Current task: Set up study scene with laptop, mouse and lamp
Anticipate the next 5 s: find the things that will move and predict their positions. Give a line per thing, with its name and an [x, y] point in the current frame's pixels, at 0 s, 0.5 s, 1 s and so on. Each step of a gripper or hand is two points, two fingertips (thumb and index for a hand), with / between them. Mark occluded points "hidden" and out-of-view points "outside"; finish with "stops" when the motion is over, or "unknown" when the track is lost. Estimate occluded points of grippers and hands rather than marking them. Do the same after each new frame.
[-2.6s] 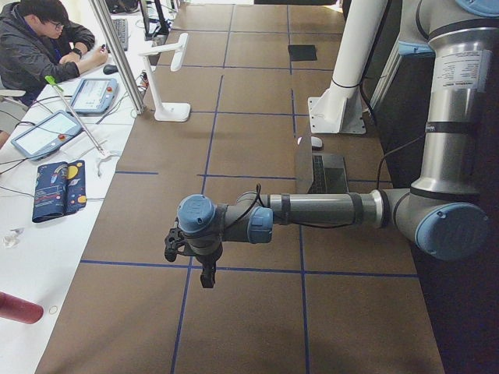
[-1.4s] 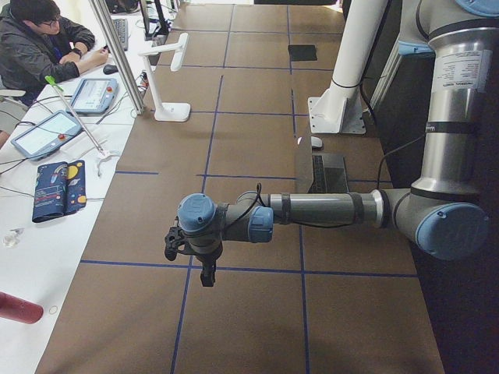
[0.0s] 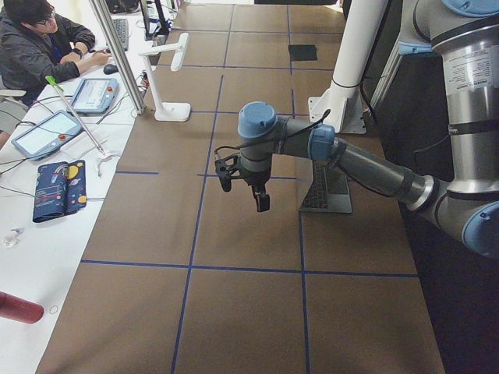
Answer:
grey laptop: [319, 179] [319, 179] [319, 179] [319, 179] [319, 179] [319, 179] [319, 179] [319, 179] [319, 181] [320, 184] [305, 178]
robot's left gripper: [257, 214]/[249, 189] [284, 167]/[268, 149] [300, 146]/[279, 135] [314, 139]/[292, 132] [317, 141]/[294, 137] [320, 144]/[297, 141] [322, 147]/[299, 145] [325, 150]/[303, 148] [321, 152]/[306, 151] [306, 154]/[305, 154] [292, 150]/[291, 150]

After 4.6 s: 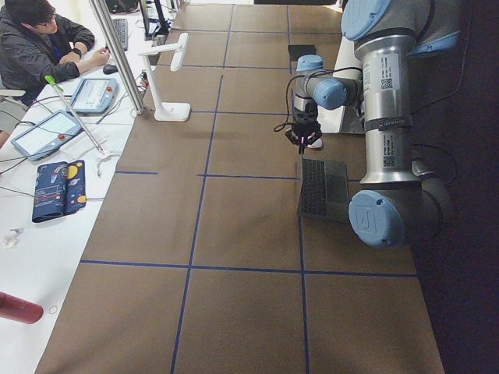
grey laptop: [320, 185] [301, 176] [283, 167] [269, 155] [256, 144] [243, 133] [237, 122] [233, 120] [230, 119] stops
robot's left gripper: [302, 154]/[301, 154] [288, 147]/[287, 147] [269, 132]/[267, 132] [244, 123]/[243, 123] [232, 109]/[230, 109] [229, 97]/[228, 97] [222, 91]/[221, 91] [217, 92]/[216, 92] [215, 92]/[213, 91] [219, 91]/[207, 87] [229, 87]/[210, 80]

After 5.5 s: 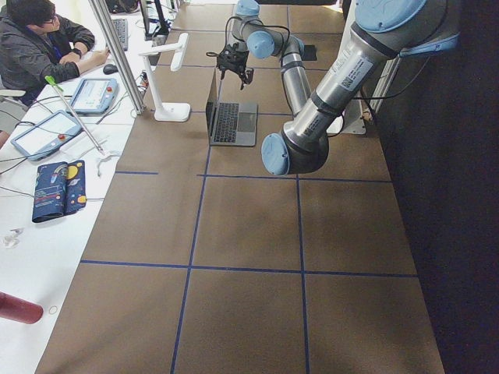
hand on the right: [103, 50]/[108, 51] [102, 49]/[109, 51] [102, 48]/[109, 51] [100, 46]/[107, 49] [97, 44]/[103, 45] [95, 42]/[99, 40] [92, 45]/[97, 46] [89, 48]/[94, 54] [93, 47]/[98, 50] [98, 44]/[103, 45] [95, 42]/[100, 42]
robot's left gripper: [241, 89]/[223, 80] [248, 98]/[232, 86] [256, 105]/[241, 92] [264, 106]/[251, 93] [270, 105]/[257, 92] stops
robot's right gripper: outside [255, 7]/[257, 1] [266, 23]/[268, 17] [277, 36]/[279, 30] [288, 44]/[289, 37] [294, 49]/[294, 41] [296, 49]/[297, 41] [298, 51]/[298, 44] [298, 49]/[298, 47] [298, 48]/[298, 48] [294, 53]/[294, 53]

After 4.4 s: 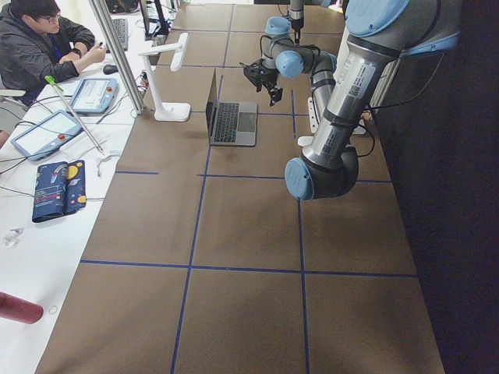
black mouse pad: [302, 52] hidden hidden hidden [272, 72] [262, 76] [252, 81] [242, 84] stops
robot's left gripper: [271, 106]/[259, 93] [271, 106]/[259, 93] [271, 105]/[259, 92] [271, 105]/[259, 92] [271, 105]/[259, 92] [272, 104]/[259, 91] [271, 104]/[259, 90] [271, 104]/[259, 91] [281, 112]/[271, 99] [303, 128]/[296, 114] [314, 139]/[310, 126]
robot's right gripper: [298, 48]/[298, 48] [294, 52]/[294, 52] [288, 59]/[288, 59] [279, 64]/[279, 64] [266, 69]/[266, 69] [251, 74]/[251, 74] [242, 77]/[242, 77] [238, 77]/[239, 75] [232, 69]/[236, 63] [226, 50]/[233, 46] [226, 40]/[233, 36]

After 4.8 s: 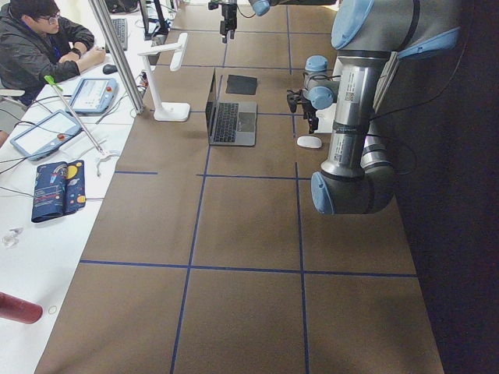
white computer mouse: [310, 142] [310, 142] [310, 142] [310, 142] [310, 141] [309, 139] [307, 137] [298, 127] [281, 109] [264, 90] [251, 79]
robot's left gripper: [312, 134]/[307, 121] [316, 144]/[311, 131] [315, 146]/[311, 133] [311, 146]/[310, 133] [311, 149]/[310, 136] [311, 148]/[310, 137] [309, 144]/[309, 135] [299, 133]/[298, 124] [283, 116]/[282, 107] [266, 97]/[265, 89] [250, 85]/[250, 77]
robot's right gripper: [226, 44]/[233, 40] [227, 37]/[234, 33] [227, 36]/[234, 31] [227, 35]/[234, 31] [227, 36]/[234, 31] [228, 37]/[234, 32] [227, 36]/[234, 31] [227, 34]/[233, 29] [232, 26]/[236, 21] [241, 18]/[243, 12] [244, 16]/[245, 10]

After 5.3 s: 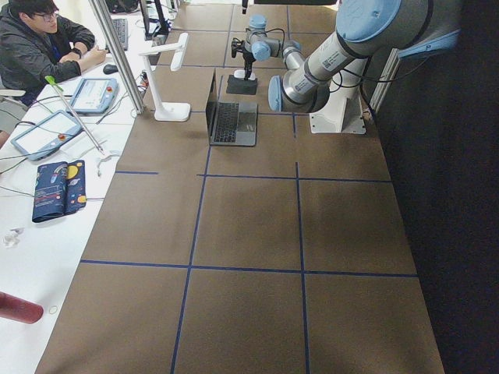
hand on the right: [97, 47]/[105, 51] [99, 47]/[105, 49] [97, 48]/[103, 50] [95, 50]/[100, 54] [92, 51]/[98, 57] [96, 51]/[102, 56] [100, 51]/[106, 54] stops
robot's left gripper: [247, 80]/[246, 73] [244, 84]/[244, 76] [243, 84]/[243, 73] [240, 85]/[239, 72] [248, 95]/[247, 82] [257, 111]/[258, 97] [255, 140]/[259, 125] [241, 190]/[246, 170] [229, 259]/[234, 233] [227, 269]/[231, 241] [224, 272]/[228, 243]
robot's right gripper: [244, 15]/[246, 9] [245, 14]/[246, 9] [245, 14]/[246, 9] [245, 17]/[246, 10] [245, 20]/[246, 13] [245, 15]/[244, 6] [248, 3]/outside stops

